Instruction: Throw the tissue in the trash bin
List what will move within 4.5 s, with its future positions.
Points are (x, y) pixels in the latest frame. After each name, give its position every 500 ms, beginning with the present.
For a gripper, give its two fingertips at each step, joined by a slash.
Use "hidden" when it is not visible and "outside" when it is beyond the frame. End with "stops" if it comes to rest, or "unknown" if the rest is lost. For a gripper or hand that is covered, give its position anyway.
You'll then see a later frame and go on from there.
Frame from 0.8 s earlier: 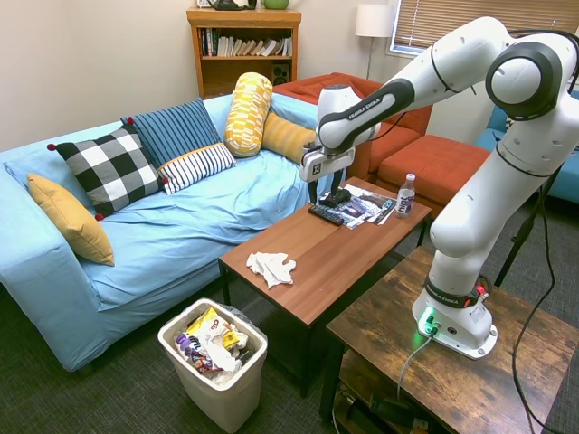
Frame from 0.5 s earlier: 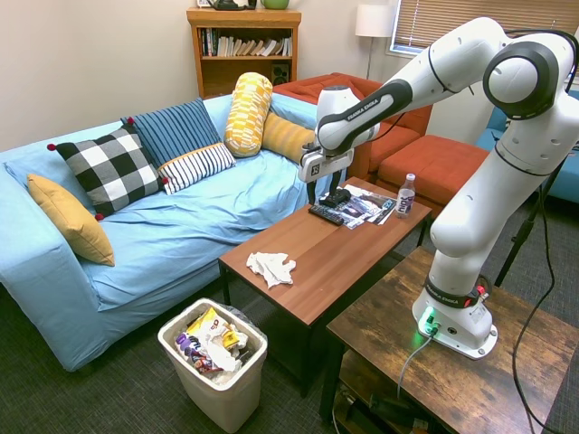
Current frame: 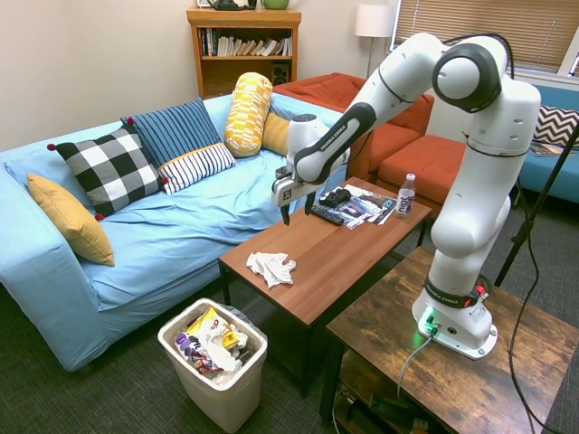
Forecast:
crumpled white tissue: (271, 268) (271, 268) (271, 268) (271, 268) (272, 267) (272, 264) (251, 268) (239, 313) (231, 330) (227, 339)
robot gripper: (287, 225)/(307, 214) (264, 246)/(283, 235) (261, 255)/(277, 245) (259, 264)/(273, 255) (260, 264)/(270, 258) (263, 256)/(266, 253) (240, 260)/(243, 257) (227, 305)/(231, 302) (220, 310)/(230, 303) (217, 313)/(230, 304)

